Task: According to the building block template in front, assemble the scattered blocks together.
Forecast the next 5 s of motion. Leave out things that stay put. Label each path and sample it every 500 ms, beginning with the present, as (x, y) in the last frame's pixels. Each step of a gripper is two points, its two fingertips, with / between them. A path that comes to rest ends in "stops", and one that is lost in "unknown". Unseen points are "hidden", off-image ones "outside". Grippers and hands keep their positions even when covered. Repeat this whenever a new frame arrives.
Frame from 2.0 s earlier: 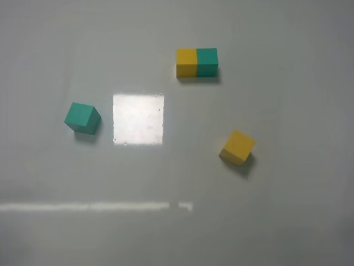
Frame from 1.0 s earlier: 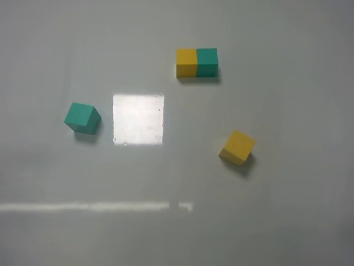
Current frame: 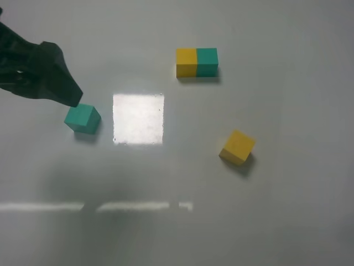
yellow cube: (237, 147) (237, 147) (237, 147) (237, 147) (237, 148) (234, 149) (177, 145) (119, 140) (61, 136) (43, 134) (59, 142)
black robot gripper: (27, 96)/(75, 105) (151, 110)/(205, 126) (210, 124)/(264, 148) (213, 135)/(263, 163) (216, 141)/(257, 164) (220, 146)/(248, 161) (163, 141)/(192, 153) (105, 136)/(136, 145) (48, 132)/(81, 137) (30, 129)/(62, 136) (47, 139)/(75, 146)

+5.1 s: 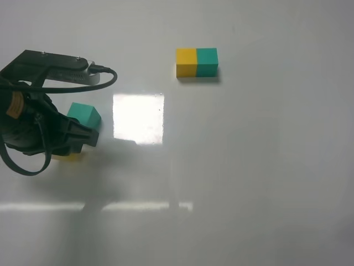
yellow cube: (63, 144) (69, 140) (74, 137) (74, 137) (76, 137) (81, 139) (83, 139) (98, 138) (132, 133) (172, 124) (182, 122)
teal cube: (83, 118) (84, 117) (85, 117) (85, 117) hidden (88, 119) (92, 119) (111, 120) (150, 119) (195, 115) (205, 116)
black robot gripper: (51, 141)/(77, 148) (58, 137)/(84, 145) (59, 134)/(91, 144) (50, 126)/(100, 140) (59, 122)/(100, 133) (73, 125)/(97, 132) (76, 125)/(101, 133) (93, 123)/(116, 135) (132, 117)/(149, 135) (178, 110)/(189, 131) (190, 109)/(198, 131)

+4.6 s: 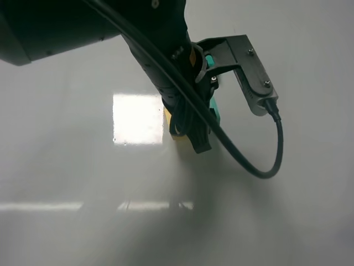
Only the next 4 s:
teal cube: (204, 114) (206, 116) (207, 119) stops
black robot gripper: (187, 108)/(197, 130) (190, 109)/(198, 132) (194, 110)/(198, 133) (192, 97)/(202, 142) (180, 84)/(206, 117) (61, 37)/(107, 48) outside outside outside

